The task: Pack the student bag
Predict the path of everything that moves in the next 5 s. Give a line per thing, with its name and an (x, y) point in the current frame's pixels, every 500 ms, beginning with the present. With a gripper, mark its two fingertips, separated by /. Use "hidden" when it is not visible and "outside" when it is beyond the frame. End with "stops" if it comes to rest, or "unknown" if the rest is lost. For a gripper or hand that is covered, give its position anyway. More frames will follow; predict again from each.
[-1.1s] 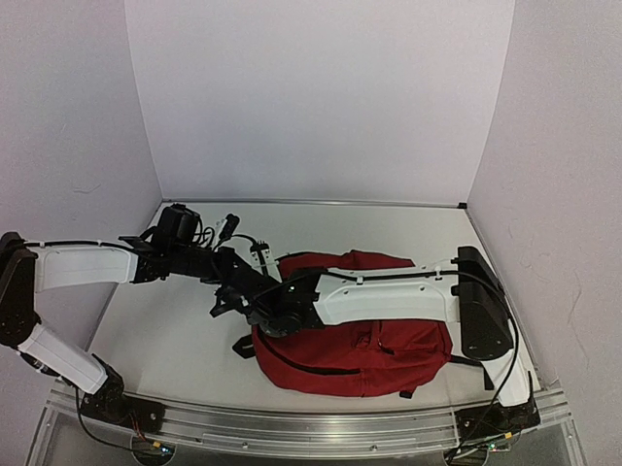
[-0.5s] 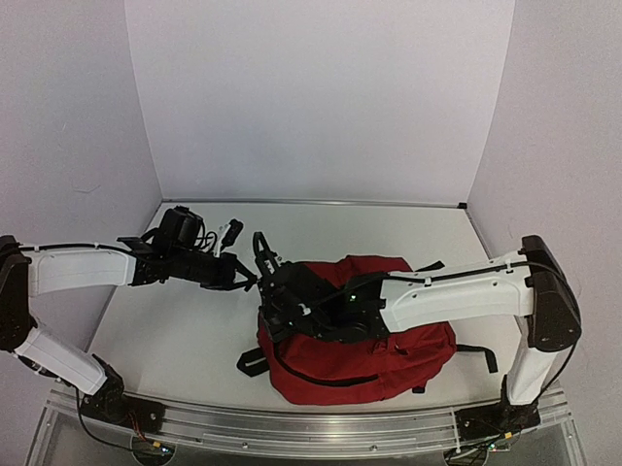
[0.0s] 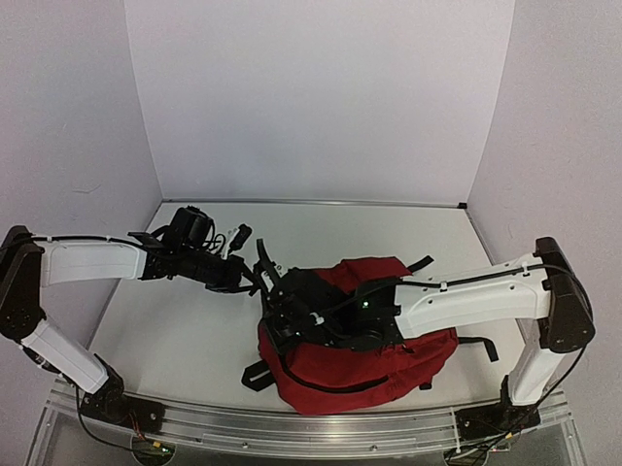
left gripper: (260, 282)/(259, 285) (264, 280)/(262, 283) (258, 277)/(257, 280) (256, 279)/(255, 282) (254, 280)/(253, 283) (255, 282)/(254, 285) (258, 282)/(257, 285) (252, 268)/(251, 272) (246, 261)/(245, 266) (262, 284)/(258, 291) (259, 294)/(258, 299)
right gripper: (283, 354)/(279, 349) (288, 359)/(283, 354) (271, 313)/(262, 290) (260, 317)/(255, 310) (259, 320)/(255, 316) (265, 322)/(261, 319) (278, 325)/(274, 320) (279, 305)/(271, 296) (268, 274)/(256, 261) (257, 278)/(249, 269) (257, 289)/(251, 285)

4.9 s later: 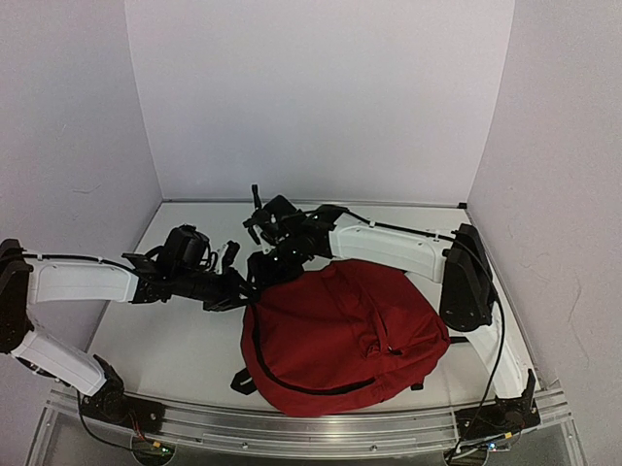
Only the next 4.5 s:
red backpack: (340, 337) (340, 337) (340, 338) (338, 336) (336, 330) (337, 316) (334, 310) stops
left gripper: (259, 294)/(258, 299) (259, 294)/(258, 299) (256, 292)/(254, 296) (253, 288)/(251, 293) (258, 272)/(256, 277) (272, 250)/(269, 254) (252, 227)/(241, 236) (210, 223)/(203, 237) (157, 226)/(162, 245) (122, 228)/(135, 250)
right gripper: (257, 289)/(251, 284) (258, 289)/(253, 285) (274, 284)/(270, 281) (292, 279)/(287, 276) (309, 265)/(304, 263) (337, 249)/(324, 245) (371, 230)/(353, 228) (407, 234)/(395, 225) (449, 247)/(447, 226) (476, 256)/(481, 227)

